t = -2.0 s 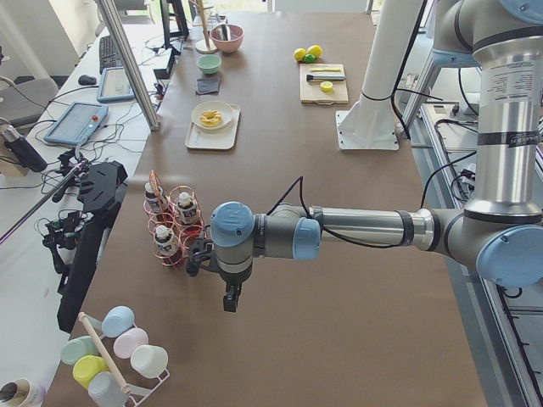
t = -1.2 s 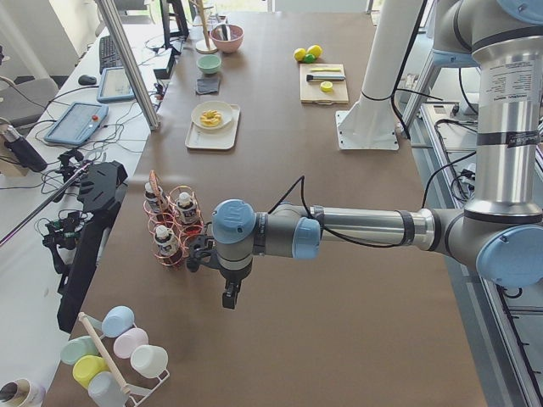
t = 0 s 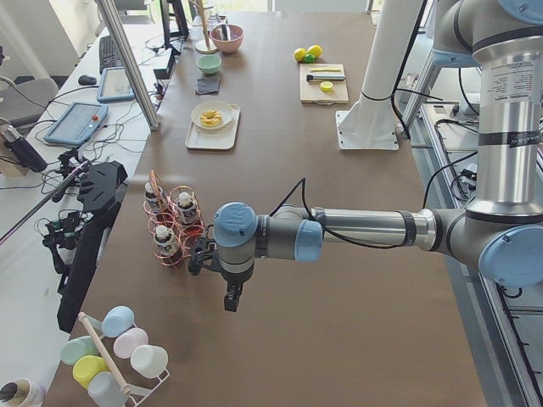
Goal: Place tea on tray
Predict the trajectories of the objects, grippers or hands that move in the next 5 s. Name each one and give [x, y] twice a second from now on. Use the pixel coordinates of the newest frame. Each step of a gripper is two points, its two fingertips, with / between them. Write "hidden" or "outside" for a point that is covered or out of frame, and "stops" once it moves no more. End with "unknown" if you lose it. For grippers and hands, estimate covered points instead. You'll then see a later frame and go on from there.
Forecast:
robot's left gripper: [234, 305]/[242, 273] [231, 301]/[240, 270] [226, 299]/[235, 269] [220, 299]/[229, 268] [213, 292]/[221, 261] [220, 256]/[226, 228] [241, 203]/[243, 179] [231, 184]/[232, 163] [217, 197]/[219, 176] [203, 204]/[205, 184] [188, 211]/[191, 191]

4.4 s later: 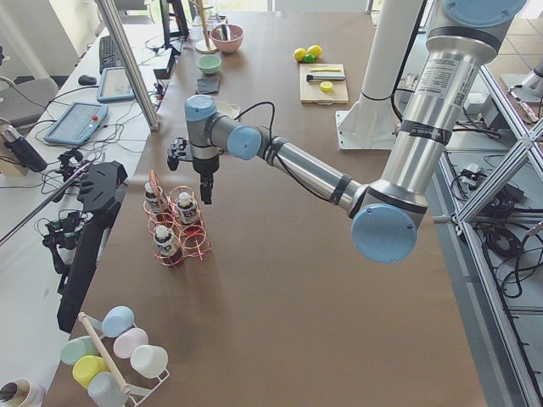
tea bottle with white cap: [188, 213] [188, 213] [188, 213] [188, 213] [187, 213] [183, 210] [181, 206] [182, 199] [185, 192] [202, 169] [220, 146]
robot's left gripper: [207, 204]/[209, 184] [191, 209]/[194, 189] [185, 210]/[188, 193] [185, 206]/[187, 196] [184, 203]/[186, 196] [177, 200]/[178, 193] [170, 193]/[171, 186] [174, 184]/[175, 176] [179, 176]/[180, 168] [194, 155]/[195, 148] [216, 125]/[218, 118]

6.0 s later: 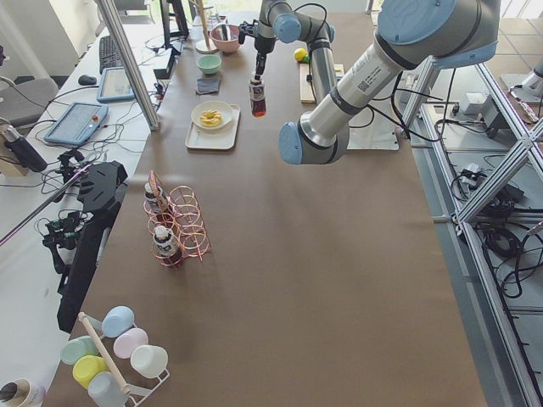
tea bottle with white cap: [258, 97] [269, 101] [274, 106] [276, 110] stops
robot's left gripper: [256, 81]/[256, 77] [271, 84]/[271, 80] [276, 91]/[276, 87] [276, 93]/[277, 89] [276, 97]/[276, 93] [276, 98]/[277, 88] [274, 87]/[275, 73] [243, 94]/[246, 80] [207, 123]/[214, 107] [190, 179]/[200, 160] [194, 232]/[207, 209]
robot's right gripper: [268, 3]/outside [268, 3]/outside [268, 3]/outside [268, 3]/outside [268, 3]/outside [268, 3]/outside [266, 2]/outside [264, 1]/outside [258, 2]/outside [250, 9]/[250, 3] [254, 15]/[254, 9]

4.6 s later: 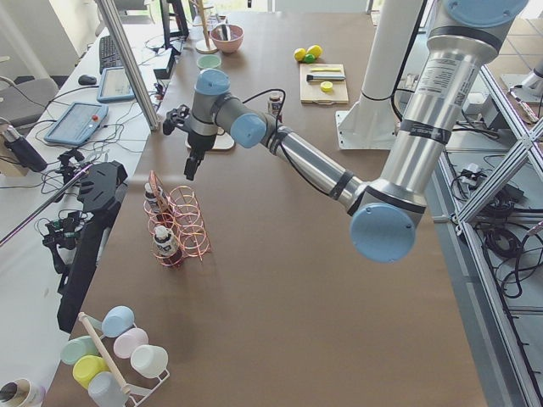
tea bottle with white cap: [275, 113] [275, 113] [275, 113] [275, 113] [275, 113] [275, 113] [275, 113] [274, 112] [273, 112] [253, 110] [228, 107]
robot's left gripper: [190, 196]/[201, 176] [196, 242]/[207, 218] [197, 266]/[207, 240] [199, 281]/[210, 252] stops
robot's right gripper: [251, 12]/[250, 7] [254, 15]/[253, 9] [255, 36]/[254, 28] [265, 57]/[265, 48] [274, 76]/[274, 65] [276, 92]/[275, 80] [273, 97]/[273, 86] [273, 98]/[272, 91] [268, 93]/[268, 89] [254, 80]/[255, 76] [223, 84]/[225, 80]

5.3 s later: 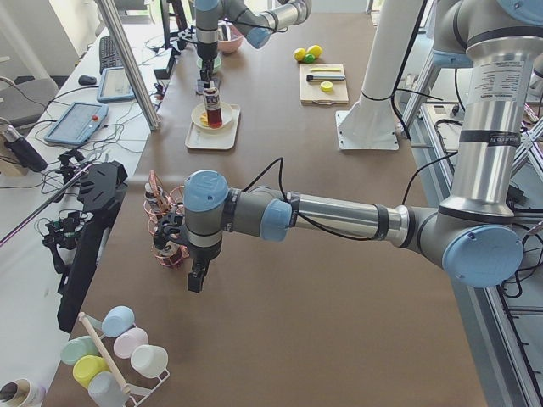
tea bottle with white cap: [213, 106] [212, 111] [210, 117] [210, 121] stops
robot's right gripper: [208, 87]/[210, 83] [200, 96]/[202, 91] [202, 101]/[204, 96] [204, 104]/[206, 99] [206, 106]/[207, 102] [206, 108]/[208, 100] [209, 97]/[213, 85] [230, 68]/[234, 55] [241, 41]/[240, 27] [245, 21]/[241, 10] [248, 10]/[245, 2]

